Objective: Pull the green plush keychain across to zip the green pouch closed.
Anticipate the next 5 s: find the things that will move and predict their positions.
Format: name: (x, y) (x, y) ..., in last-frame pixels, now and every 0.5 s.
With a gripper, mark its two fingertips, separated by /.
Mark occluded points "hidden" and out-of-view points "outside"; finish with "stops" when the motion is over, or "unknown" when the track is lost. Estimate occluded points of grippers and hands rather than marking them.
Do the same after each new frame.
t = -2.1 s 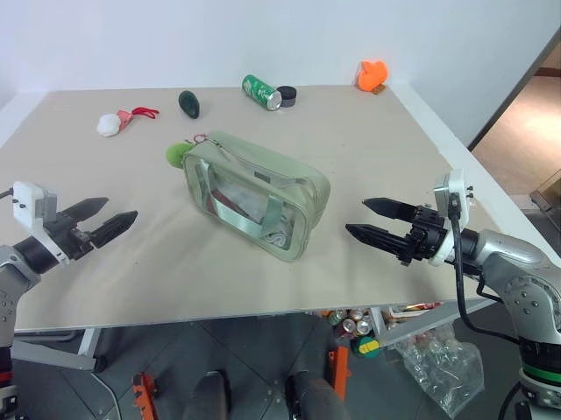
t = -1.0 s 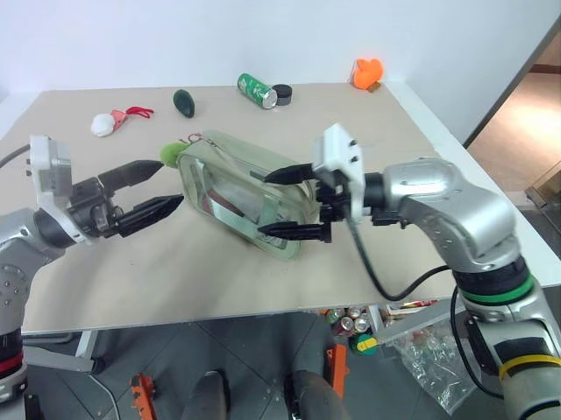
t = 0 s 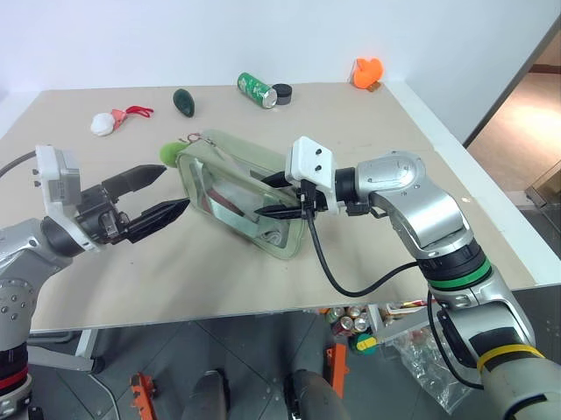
green pouch with clear window: (250, 193) (245, 190) (250, 199) (243, 209) (244, 209) (242, 210) stops
green plush keychain: (175, 154) (169, 165) (164, 184) (155, 196) (156, 199) (154, 201) stops
left gripper: (167, 167)/(190, 199) (160, 163)/(186, 195) (153, 158)/(179, 188) (157, 164)/(182, 195) (176, 174)/(195, 211) (187, 181)/(204, 219) (191, 185)/(207, 223) (175, 186)/(192, 218) (143, 185)/(163, 206) (125, 177)/(145, 195) (145, 198)/(160, 215)
right gripper: (260, 181)/(254, 212) (269, 188)/(261, 201) (283, 184)/(276, 198) (279, 196)/(274, 216) (303, 167)/(300, 208) (317, 175)/(315, 215) (310, 200)/(305, 218) (306, 209)/(300, 219) stops

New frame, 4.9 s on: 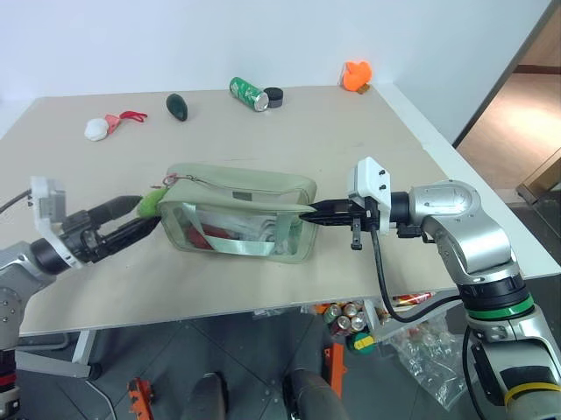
green pouch with clear window: (238, 212) (238, 212) (238, 212) (238, 213) (237, 213) (237, 213) (237, 213) (238, 213) (241, 213) (242, 213) (249, 216)
green plush keychain: (153, 202) (153, 199) (145, 177) (201, 173) (180, 173) (178, 173) (178, 173) (179, 173) (180, 172) (181, 171) (188, 177)
left gripper: (142, 198)/(160, 218) (156, 197)/(160, 204) (135, 171)/(139, 175) (197, 178)/(202, 184) (167, 162)/(181, 179) (145, 142)/(166, 166) (134, 198)/(155, 216) (164, 196)/(176, 210) (176, 199)/(180, 204) (177, 199)/(180, 203) (183, 204)/(186, 208)
right gripper: (305, 207)/(298, 216) (305, 207)/(298, 217) (305, 207)/(299, 216) (304, 207)/(297, 216) (304, 206)/(297, 215) (304, 206)/(297, 215) (304, 206)/(297, 215) (304, 206)/(298, 216) (306, 204)/(299, 228) (329, 185)/(321, 226) (252, 158)/(249, 212)

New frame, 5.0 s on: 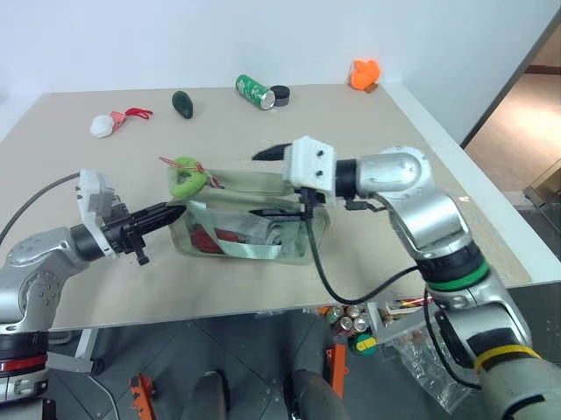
green pouch with clear window: (249, 216) (251, 216) (253, 216) (254, 216) (255, 217) (259, 214) (266, 213) (264, 217) stops
green plush keychain: (188, 177) (190, 177) (192, 177) (198, 173) (212, 165) (297, 152) (391, 170) (369, 204) (347, 238) (350, 232) (352, 230)
left gripper: (183, 204)/(186, 208) (188, 204)/(191, 207) (191, 204)/(194, 208) (193, 205)/(196, 208) (195, 205)/(197, 208) (201, 204)/(203, 207) (206, 207)/(209, 211) stops
right gripper: (252, 158)/(249, 212) (200, 142)/(207, 200) (181, 155)/(191, 203) (183, 164)/(188, 191) (199, 170)/(201, 177) (281, 146)/(282, 152) (373, 163)/(373, 167) (355, 195)/(355, 200) (337, 228)/(337, 233) (339, 220)/(340, 225) (339, 220)/(340, 225)

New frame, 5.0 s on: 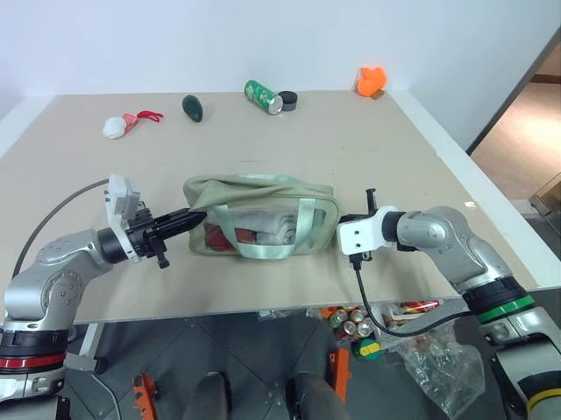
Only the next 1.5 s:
green plush keychain: (352, 230) (349, 217) (338, 229) (335, 229)
left gripper: (204, 210)/(208, 213) (200, 206)/(207, 212) (175, 196)/(196, 210) (124, 200)/(146, 207)
right gripper: (339, 220)/(340, 225) (354, 195)/(350, 209) (385, 190)/(375, 208) (398, 199)/(390, 214)

